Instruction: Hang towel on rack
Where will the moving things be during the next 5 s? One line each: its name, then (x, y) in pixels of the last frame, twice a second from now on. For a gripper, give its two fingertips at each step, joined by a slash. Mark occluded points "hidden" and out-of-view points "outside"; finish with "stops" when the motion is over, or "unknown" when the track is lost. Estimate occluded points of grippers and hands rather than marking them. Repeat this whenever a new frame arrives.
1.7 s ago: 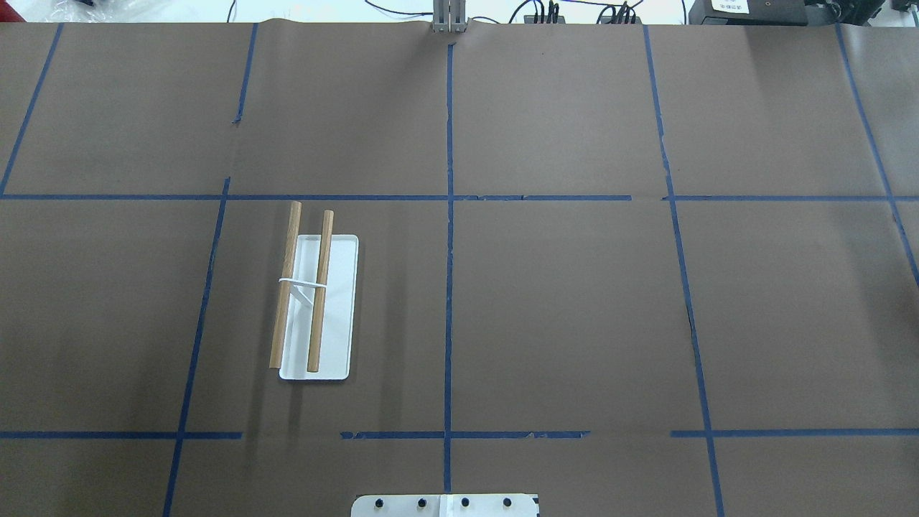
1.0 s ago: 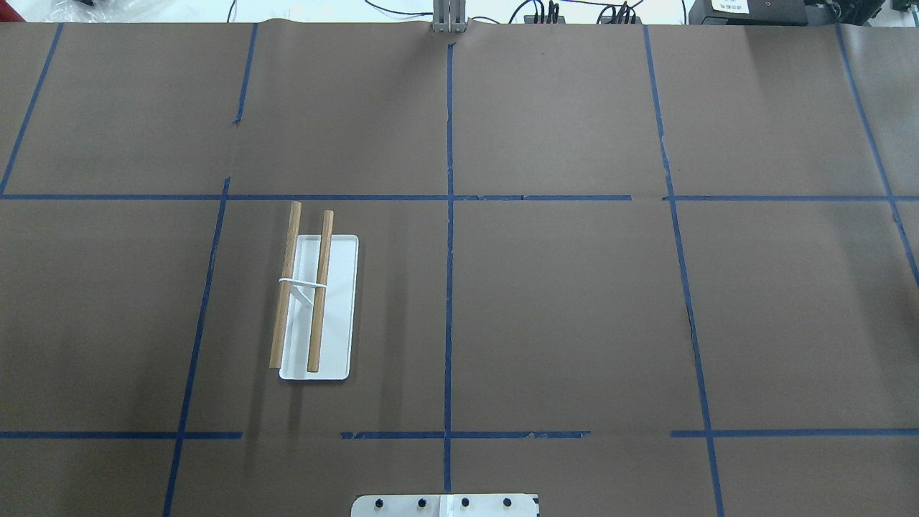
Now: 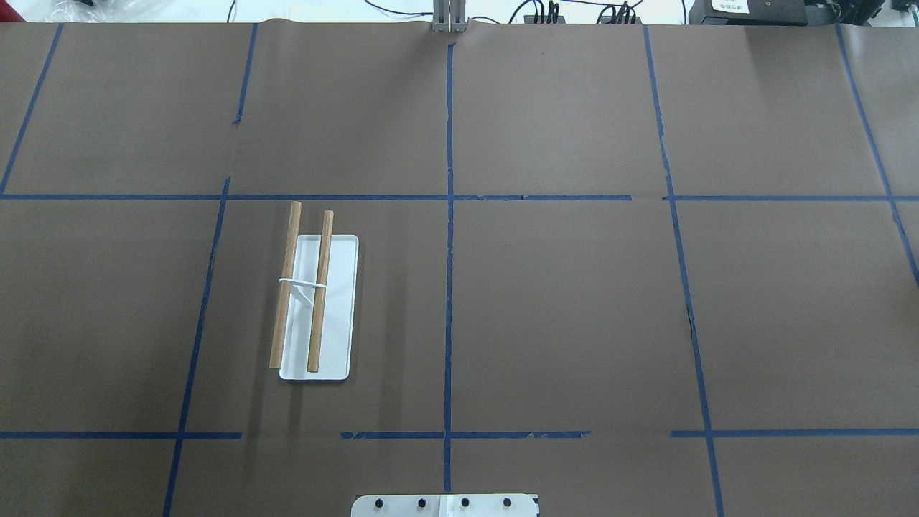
purple towel: hidden hidden hidden hidden (915, 207) (909, 97) (757, 52) (609, 71) (528, 101) (482, 123) (456, 136)
robot's left gripper: outside outside outside outside outside outside outside (3, 49)/(57, 43) (172, 80)/(209, 43) (310, 129)/(343, 77) (387, 145)/(423, 96)
robot's right gripper: outside outside outside outside outside outside (754, 40)/(759, 39) (616, 58)/(621, 58) (513, 122)/(518, 121) (480, 133)/(485, 131) (466, 140)/(471, 138)

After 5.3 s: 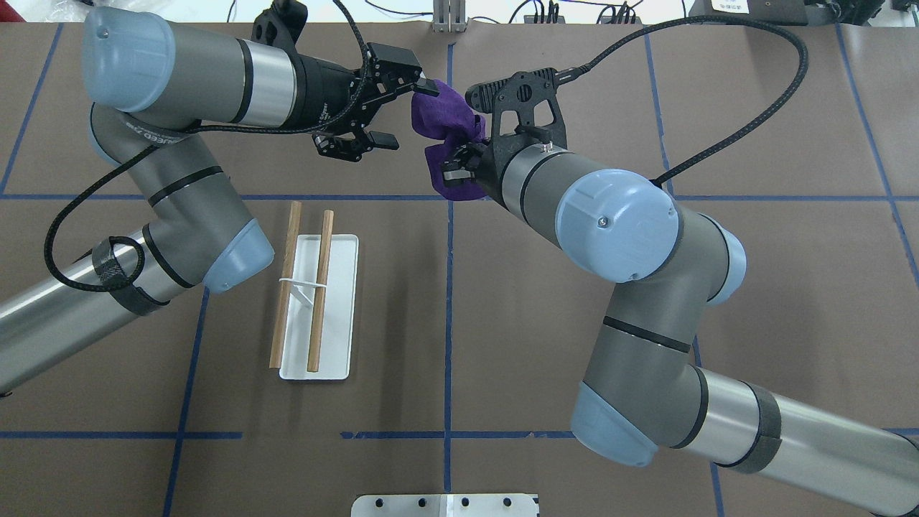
purple towel: (451, 139) (448, 147) (449, 149) (450, 153) (423, 163) (404, 174) (404, 184) (370, 208) (332, 234) (305, 249) (294, 251)
robot's left gripper: (398, 140)/(435, 92) (405, 135)/(442, 88) (415, 130)/(442, 96) (431, 117)/(432, 116) (431, 117)/(432, 116) (430, 121)/(431, 120) (418, 128)/(419, 126) (376, 165)/(377, 164) (302, 210)/(303, 209) (227, 243)/(228, 242) (208, 254)/(209, 253)
robot's right gripper: (462, 144)/(467, 142) (457, 151)/(462, 149) (455, 152)/(460, 150) (455, 152)/(460, 151) (447, 156)/(470, 149) (450, 166)/(508, 146) (534, 150)/(590, 123) (640, 136)/(694, 111) (710, 125)/(765, 102) (722, 123)/(778, 101) (723, 123)/(779, 102)

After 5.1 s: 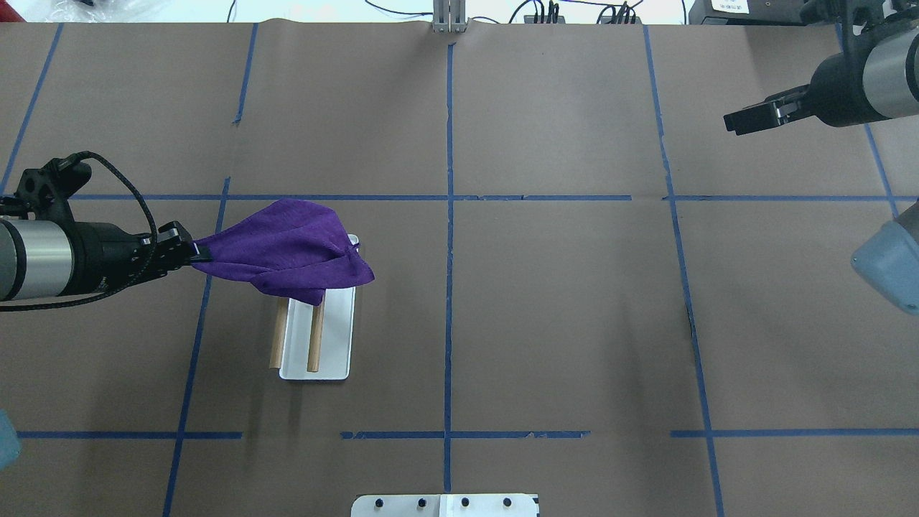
robot's left gripper: (208, 255)/(209, 254) (189, 265)/(220, 246) (124, 243)/(174, 225) (1, 181)/(64, 184) outside outside outside outside outside stops
robot's right gripper: (724, 124)/(779, 102) (739, 130)/(795, 111) (850, 154)/(910, 130) outside outside outside outside outside outside outside outside

